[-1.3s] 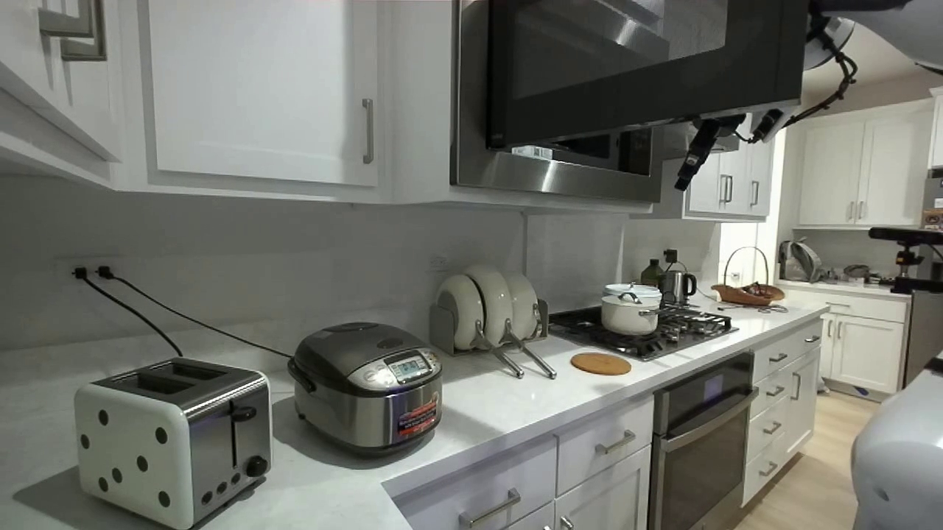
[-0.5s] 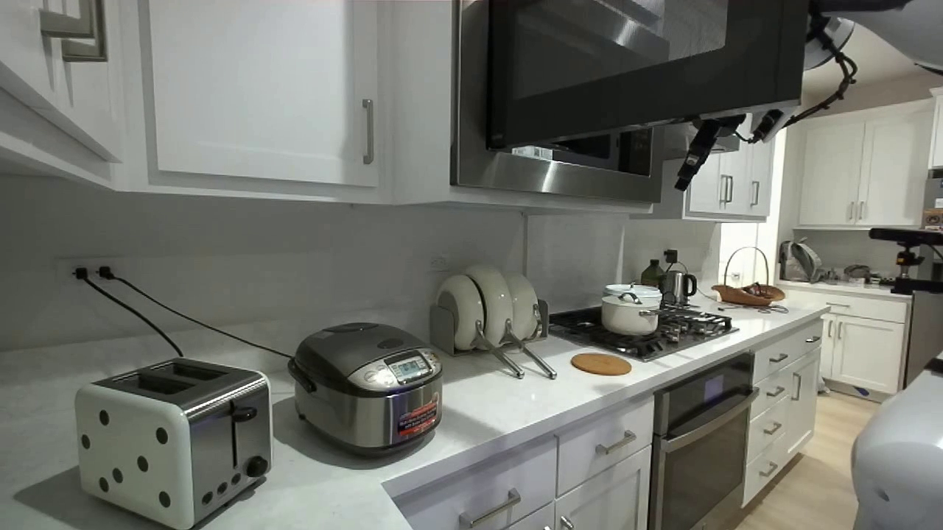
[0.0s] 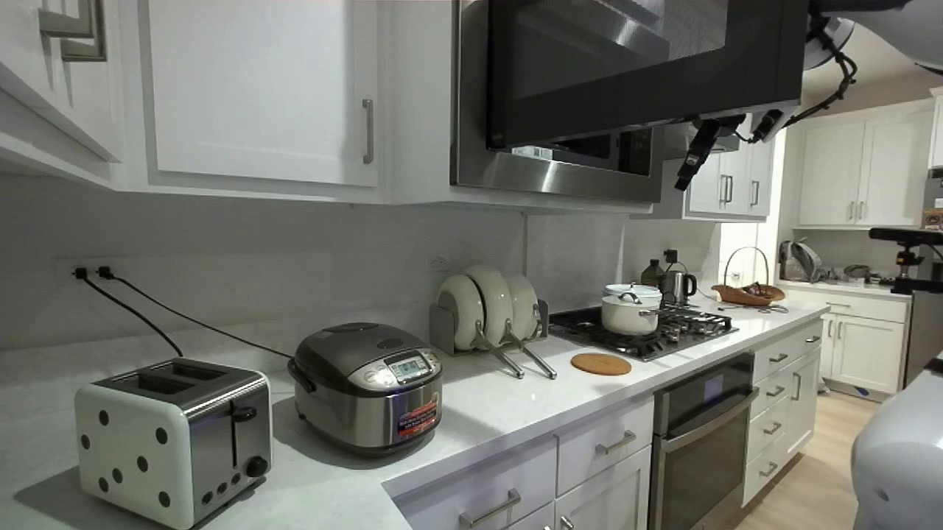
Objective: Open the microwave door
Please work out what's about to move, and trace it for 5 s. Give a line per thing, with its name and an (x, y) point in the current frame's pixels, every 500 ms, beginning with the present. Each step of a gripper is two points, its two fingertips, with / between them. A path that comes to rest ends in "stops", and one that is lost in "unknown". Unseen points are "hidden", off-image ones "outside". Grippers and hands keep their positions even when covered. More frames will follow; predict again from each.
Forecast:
gripper: (678, 189)/(682, 178) (704, 200)/(705, 190) (764, 218)/(773, 207) (818, 236)/(839, 223) (834, 254)/(861, 242) stops

